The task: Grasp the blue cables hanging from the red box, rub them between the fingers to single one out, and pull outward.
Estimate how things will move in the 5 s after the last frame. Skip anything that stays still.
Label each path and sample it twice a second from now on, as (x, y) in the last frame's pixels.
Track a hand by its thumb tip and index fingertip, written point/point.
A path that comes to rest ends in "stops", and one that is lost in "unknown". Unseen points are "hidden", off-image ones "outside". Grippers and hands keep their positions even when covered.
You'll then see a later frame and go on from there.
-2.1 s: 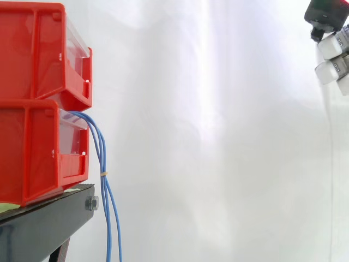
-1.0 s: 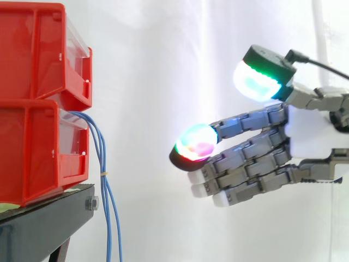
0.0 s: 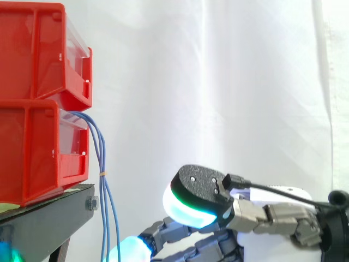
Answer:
bundle of blue cables: (103, 177) (100, 176) (100, 176) (102, 178) (107, 176) (118, 172) (129, 165) (131, 166) (140, 170) (166, 160) (175, 157)
five-fingered robot hand: (170, 206)/(117, 258) (162, 194)/(95, 249) (158, 199)/(94, 252) (158, 210)/(106, 253) (153, 191)/(100, 232) (152, 177)/(106, 213) (144, 148)/(105, 181) (132, 138)/(101, 167) (145, 162)/(121, 184) (175, 155)/(152, 168) (185, 155)/(163, 165)

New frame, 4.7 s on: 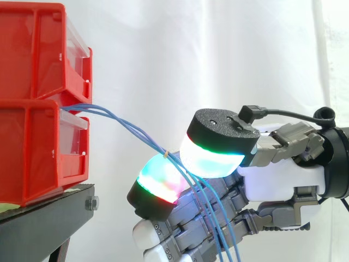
bundle of blue cables: (171, 159) (178, 156) (173, 155) (171, 136) (175, 124) (180, 125) (183, 126) (185, 125) (186, 121) (188, 117) (189, 116)
five-fingered robot hand: (187, 158)/(160, 166) (184, 153)/(165, 164) (176, 147)/(159, 162) (168, 108)/(150, 133) (166, 96)/(150, 115) (172, 106)/(156, 118) (180, 108)/(162, 121) (183, 107)/(165, 121) (178, 102)/(165, 115) (174, 97)/(165, 109) (173, 97)/(165, 106)

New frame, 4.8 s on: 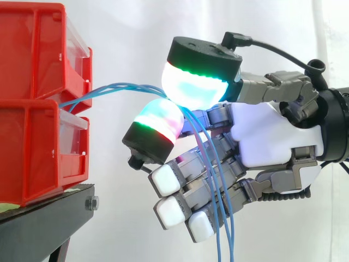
bundle of blue cables: (189, 115) (189, 117) (190, 118) (191, 120) (194, 116) (196, 114) (194, 115) (192, 116) (190, 119) (189, 123) (191, 122)
five-fingered robot hand: (172, 94)/(165, 106) (176, 101)/(165, 107) (180, 108)/(166, 109) (184, 116)/(167, 110) (173, 101)/(169, 109) (164, 90)/(171, 108) (169, 92)/(170, 110) (173, 94)/(169, 111) (177, 101)/(168, 112) (181, 110)/(167, 114) (181, 107)/(170, 114)

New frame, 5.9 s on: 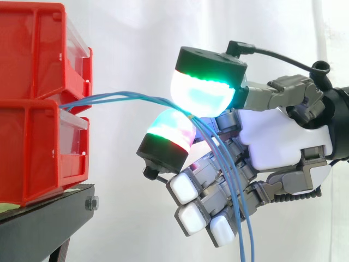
bundle of blue cables: (195, 120) (191, 127) (194, 128) (196, 127) (196, 125) (195, 123) (195, 121) (197, 122) (198, 125) (198, 123) (197, 121)
five-fingered robot hand: (180, 102)/(176, 115) (186, 110)/(175, 122) (186, 101)/(178, 125) (196, 118)/(181, 124) (196, 118)/(180, 120) (196, 118)/(179, 116) (197, 118)/(178, 113) (200, 119)/(179, 113) (202, 123)/(182, 117) (195, 113)/(181, 118) (187, 104)/(181, 118)

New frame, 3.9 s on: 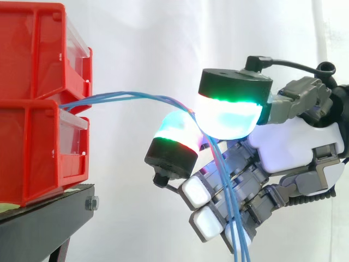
bundle of blue cables: (198, 125) (198, 123) (197, 121) (197, 120) (197, 117) (201, 110) (204, 103) (206, 99) (206, 97) (205, 99) (204, 102)
five-fingered robot hand: (204, 124)/(182, 117) (196, 115)/(181, 117) (188, 106)/(181, 118) (180, 94)/(181, 118) (180, 93)/(183, 117) (181, 87)/(179, 102) (175, 75)/(175, 87) (168, 64)/(173, 78) (165, 60)/(172, 74) (168, 65)/(171, 78) (171, 70)/(171, 82)

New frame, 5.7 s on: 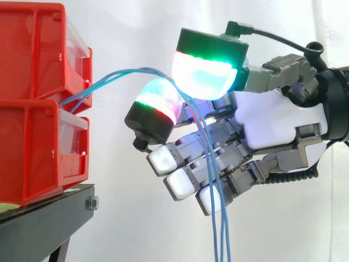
bundle of blue cables: (193, 106) (200, 102) (203, 109) (194, 114) (186, 119) (186, 109) (193, 102) (199, 104) (201, 108) stops
five-fingered robot hand: (181, 85)/(164, 85) (172, 70)/(171, 82) (178, 86)/(177, 97) (185, 104)/(171, 102) (192, 122)/(165, 108) (184, 85)/(157, 87) (181, 60)/(161, 79) (188, 68)/(174, 90) (190, 87)/(179, 95) (188, 94)/(177, 98) (187, 95)/(176, 99)

